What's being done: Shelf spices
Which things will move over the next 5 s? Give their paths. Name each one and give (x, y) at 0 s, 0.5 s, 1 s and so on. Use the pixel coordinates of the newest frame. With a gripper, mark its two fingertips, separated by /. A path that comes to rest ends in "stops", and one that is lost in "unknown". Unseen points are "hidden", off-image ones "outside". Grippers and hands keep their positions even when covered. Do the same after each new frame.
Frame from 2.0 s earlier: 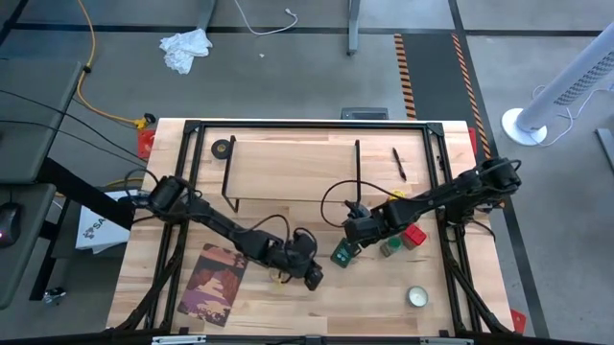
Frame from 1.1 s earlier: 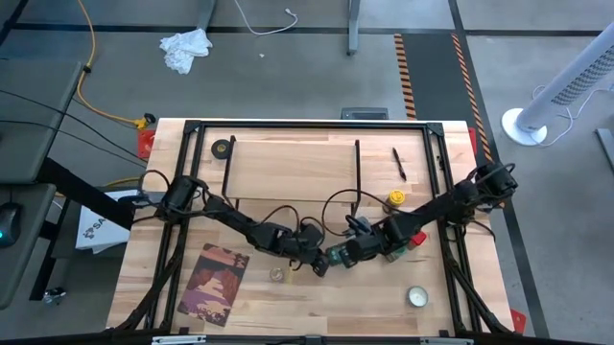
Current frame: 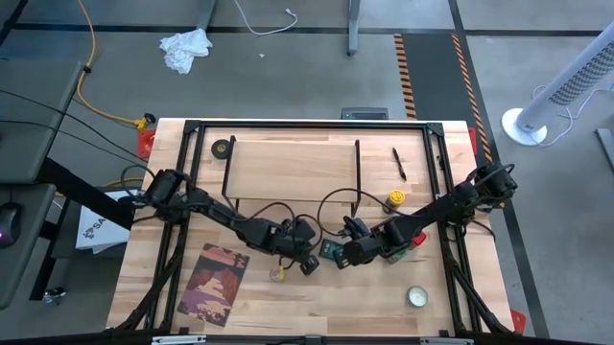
robot's left gripper: (313, 247)/(313, 247) (314, 244)/(314, 244) (314, 245)/(314, 245) (317, 252)/(317, 252) (324, 258)/(324, 258) (332, 257)/(332, 257) (332, 247)/(332, 247) (306, 206)/(306, 207) (297, 183)/(301, 194) (300, 142)/(308, 156) (268, 175)/(275, 188)
robot's right gripper: (342, 254)/(342, 254) (350, 253)/(350, 253) (346, 256)/(346, 256) (346, 257)/(346, 257) (346, 258)/(346, 258) (342, 253)/(342, 253) (354, 243)/(354, 243) (361, 217)/(361, 217) (362, 201)/(363, 199) (360, 206)/(363, 190) (353, 247)/(353, 230)

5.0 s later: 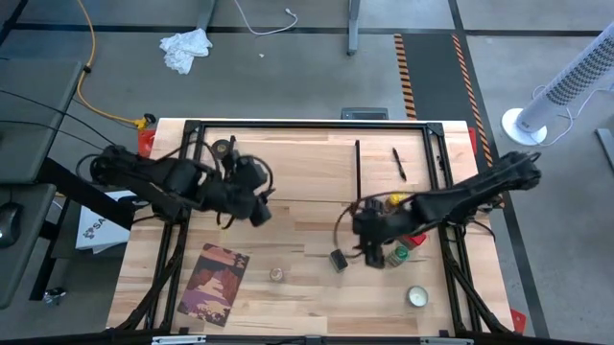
dark green spice box: (338, 261) hidden hidden hidden hidden (314, 170) (314, 170) (319, 170) (332, 170) (339, 173) (339, 173)
robot's left gripper: (268, 175)/(275, 188) (257, 199)/(262, 212) (257, 199)/(263, 212) (259, 196)/(265, 209) (262, 193)/(267, 206) (264, 167)/(272, 179) (303, 156)/(303, 156) (311, 171)/(311, 171) (325, 172)/(325, 172) (331, 181)/(331, 181) (300, 166)/(300, 166)
robot's right gripper: (353, 247)/(353, 230) (329, 260)/(339, 247) (332, 269)/(344, 259) (333, 247)/(339, 241) (322, 178)/(337, 173) (325, 161)/(337, 154) (365, 153)/(365, 152) (382, 154)/(382, 154) (382, 155)/(382, 155) (382, 155)/(382, 155) (373, 191)/(373, 191)

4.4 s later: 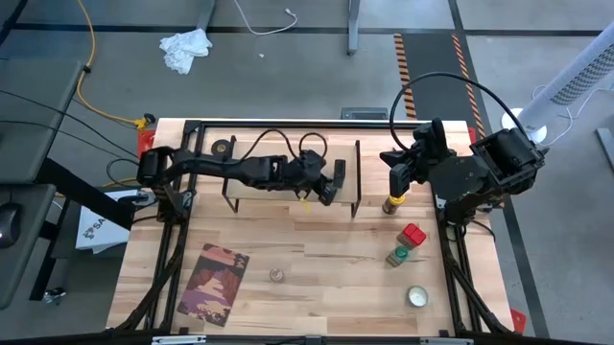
robot's left gripper: (331, 180)/(331, 180) (309, 168)/(309, 168) (272, 160)/(272, 160) (265, 177)/(265, 177) (256, 179)/(256, 179) (256, 171)/(256, 171) (255, 167)/(255, 167) (255, 165)/(255, 165) (263, 180)/(263, 180) (269, 180)/(269, 180) (269, 180)/(269, 180)
robot's right gripper: (382, 155)/(382, 155) (376, 175)/(376, 175) (377, 219)/(377, 219) (380, 218)/(388, 214) (389, 202)/(409, 193) (387, 199)/(406, 193) (390, 201)/(404, 197) (396, 175)/(408, 169) (336, 145)/(347, 137) (324, 164)/(334, 154) (326, 168)/(336, 155)

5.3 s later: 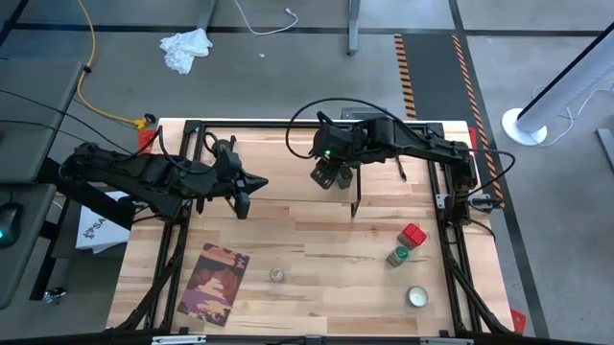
robot's left gripper: (268, 180)/(268, 180) (267, 181)/(267, 181) (267, 181)/(267, 181) (267, 181)/(267, 181) (266, 180)/(266, 180) (267, 173)/(267, 173) (298, 178)/(298, 178) (305, 173)/(305, 173) (311, 184)/(311, 184) (319, 181)/(319, 181) (312, 187)/(312, 187)
robot's right gripper: (321, 165)/(332, 152) (316, 172)/(326, 159) (314, 174)/(323, 160) (311, 177)/(319, 163) (312, 176)/(321, 152) (311, 164)/(320, 140) (337, 206)/(340, 179) (355, 222)/(358, 215) (374, 216)/(374, 216) (369, 205)/(369, 205) (360, 182)/(360, 182)

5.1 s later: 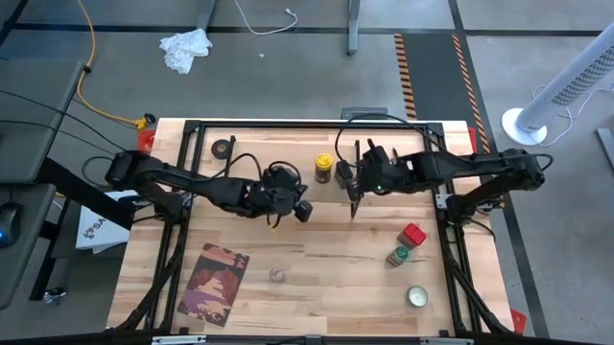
robot's left gripper: (307, 187)/(307, 187) (300, 180)/(300, 180) (281, 183)/(281, 183) (260, 200)/(260, 200) (259, 196)/(260, 197) (261, 189)/(265, 193) (261, 187)/(265, 191) stops
robot's right gripper: (356, 178)/(356, 178) (347, 181)/(347, 181) (367, 198)/(367, 198) (393, 236)/(393, 236) (404, 236)/(415, 223) stops

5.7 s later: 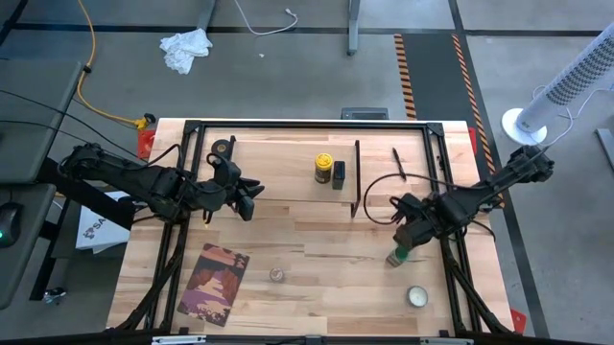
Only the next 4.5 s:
green-lidded spice jar: (397, 256) hidden hidden hidden hidden (300, 177) (299, 178) stops
robot's left gripper: (260, 182)/(264, 187) (261, 185)/(265, 189) (260, 186)/(264, 190) (261, 185)/(264, 190) (252, 168)/(255, 172) (249, 166)/(253, 171) (248, 163)/(252, 168) (248, 163)/(251, 168) (255, 174)/(258, 180) (287, 199)/(287, 199)
robot's right gripper: (401, 231)/(414, 217) (392, 258)/(405, 243) (391, 264)/(405, 249) (390, 264)/(398, 255) (342, 213)/(348, 202) (299, 182)/(305, 172) (302, 185)/(310, 170) (286, 180)/(295, 161) (312, 170)/(319, 150) (346, 172)/(347, 172)

